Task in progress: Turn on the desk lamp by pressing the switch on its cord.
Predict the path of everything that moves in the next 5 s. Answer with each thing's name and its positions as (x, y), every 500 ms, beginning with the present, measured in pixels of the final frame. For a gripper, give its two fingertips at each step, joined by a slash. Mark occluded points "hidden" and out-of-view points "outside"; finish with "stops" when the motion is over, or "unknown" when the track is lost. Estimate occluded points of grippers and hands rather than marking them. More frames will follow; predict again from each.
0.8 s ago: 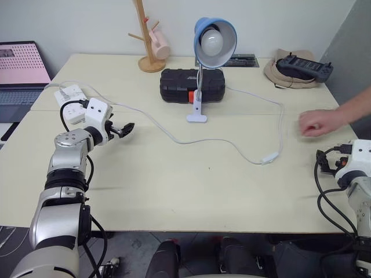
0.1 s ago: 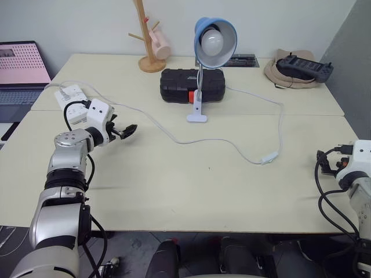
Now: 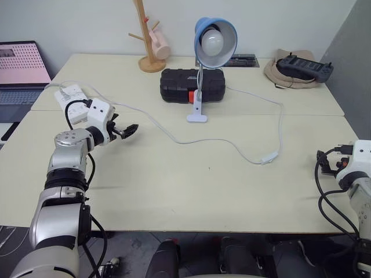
white inline cord switch: (269, 158) (269, 158) (268, 157) (265, 157) (261, 156) (248, 146) (235, 138) (230, 135) stops
left gripper: (139, 125)/(119, 115) (166, 142)/(155, 125) (184, 155)/(178, 133) (190, 165)/(184, 140) (195, 174)/(190, 147) (197, 168)/(189, 145) (213, 147)/(203, 136) (228, 137)/(221, 133) (231, 135)/(229, 134) (228, 132)/(226, 131) (228, 132)/(226, 131)
right gripper: (318, 151)/(340, 147) (298, 164)/(313, 148) (285, 169)/(294, 148) (276, 165)/(281, 150) (268, 161)/(269, 152) (253, 154)/(256, 147) (239, 149)/(244, 143) (234, 147)/(241, 141) stops

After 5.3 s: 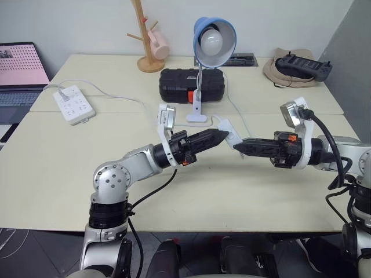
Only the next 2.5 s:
white inline cord switch: (230, 134) (228, 134) (231, 134) (228, 136) (231, 136) (229, 153)
left gripper: (230, 133)/(227, 131) (231, 134)/(230, 133) (232, 133)/(230, 131) (230, 136)/(218, 131) (188, 152)/(174, 133) (189, 154)/(177, 131)
right gripper: (233, 147)/(241, 140) (232, 147)/(239, 140) (233, 148)/(241, 141) (231, 148)/(239, 142) (234, 144)/(239, 137) (231, 156)/(234, 147)

